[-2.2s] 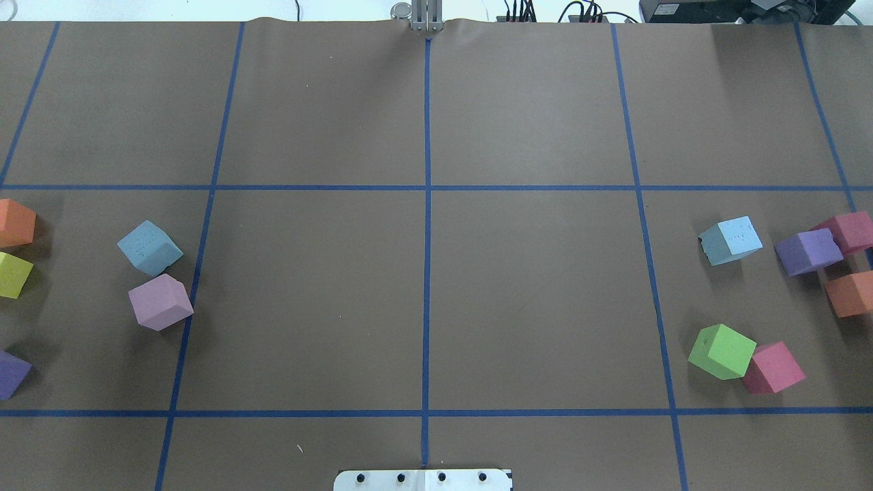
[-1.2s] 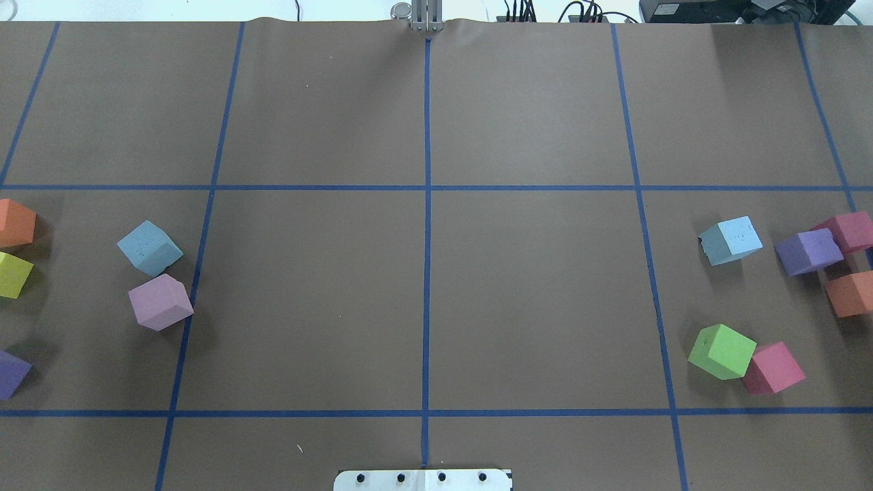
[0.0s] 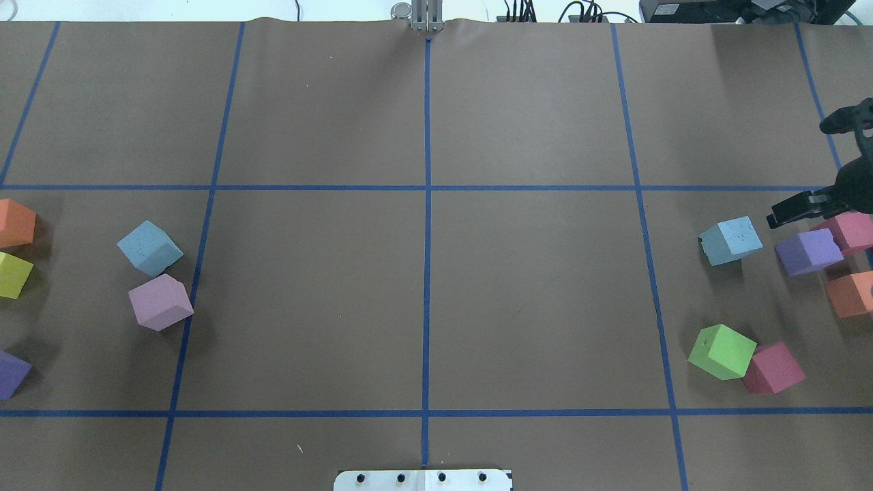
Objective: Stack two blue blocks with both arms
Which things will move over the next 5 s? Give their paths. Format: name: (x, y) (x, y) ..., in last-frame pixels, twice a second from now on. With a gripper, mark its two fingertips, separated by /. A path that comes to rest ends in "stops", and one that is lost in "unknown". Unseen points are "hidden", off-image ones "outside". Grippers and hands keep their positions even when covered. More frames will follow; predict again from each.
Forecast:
light blue block: (730, 240) (730, 240) (730, 240) (730, 240) (718, 229) (650, 220) (519, 229) (437, 245) (428, 258) stops
robot's right gripper: (772, 224)/(823, 214) (730, 238)/(778, 225) (718, 244)/(763, 230) (707, 250)/(748, 236) (702, 243)/(729, 234) (627, 210)/(657, 204) (484, 221)/(515, 220) (422, 247)/(452, 248) (415, 261)/(445, 262) (415, 265)/(445, 265) (398, 258)/(446, 259)

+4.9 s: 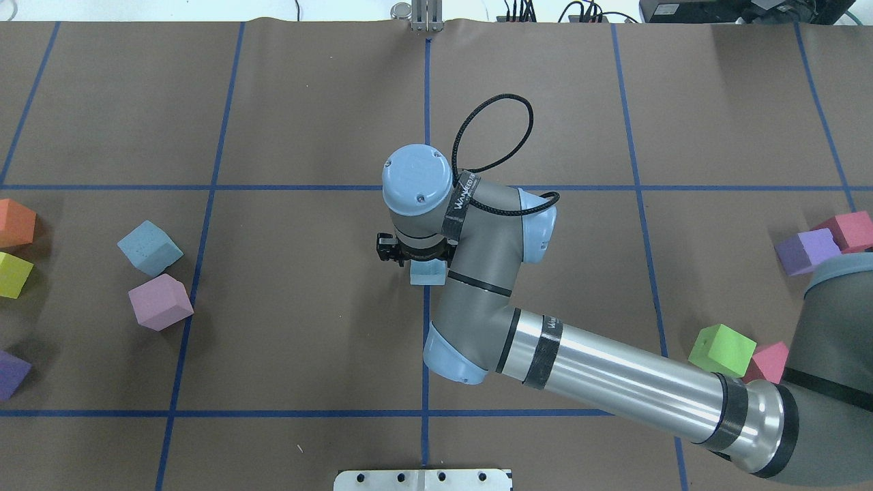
robot's left gripper: outside outside outside outside outside/(11, 146) (44, 154)/(80, 182) (107, 189)/(139, 220) (127, 217)/(160, 246) (131, 225)/(164, 253) (137, 238)/(168, 265) (152, 245)/(172, 262)
robot's right gripper: (408, 262)/(445, 263) (395, 223)/(448, 225) (503, 164)/(559, 162) (698, 144)/(753, 137) outside outside outside stops

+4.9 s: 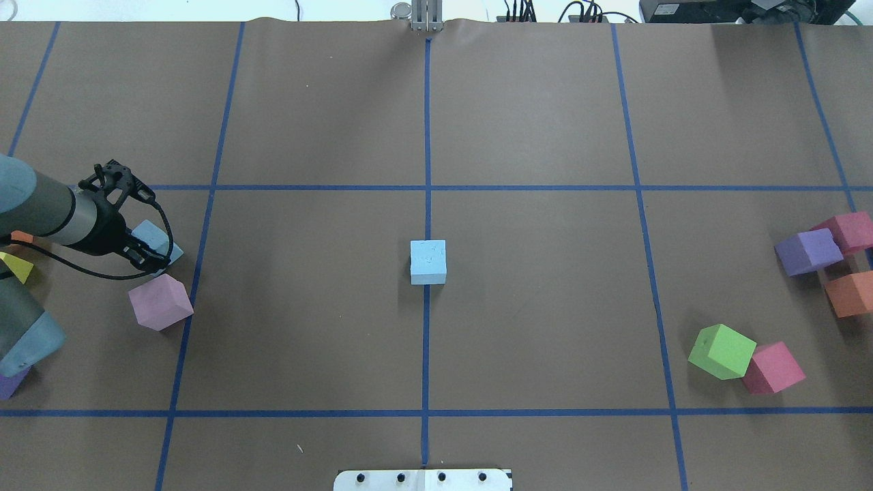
light blue block: (151, 247) (190, 238) (326, 211) (385, 224) (431, 235) (430, 242) stops
robot's left gripper: (147, 245)/(168, 263) (189, 225)/(213, 239) (320, 219)/(351, 221) (396, 233)/(429, 229) (417, 247)/(450, 243) (415, 258)/(447, 255) (415, 263)/(446, 260) (413, 261)/(445, 258) (410, 257)/(446, 253) (406, 252)/(460, 247) (361, 225)/(420, 225)

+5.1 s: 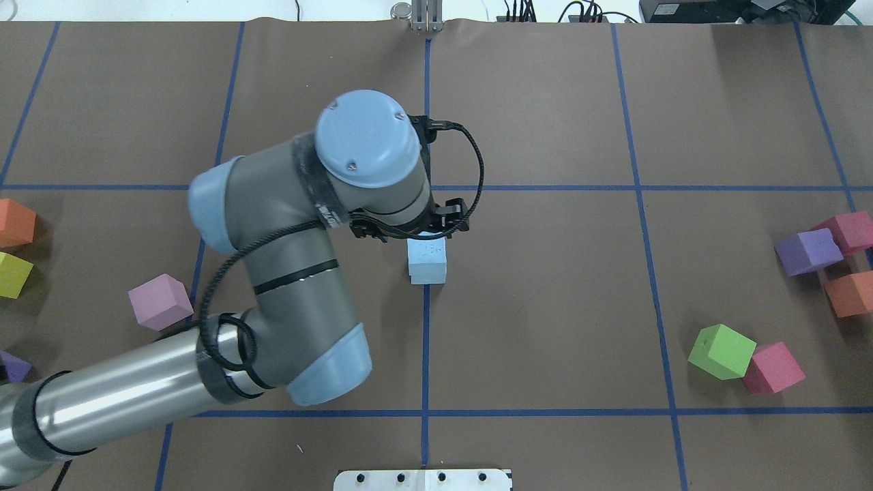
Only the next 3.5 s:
robot's left gripper: (327, 215)/(385, 219) (127, 168)/(179, 188) outside outside outside outside outside outside

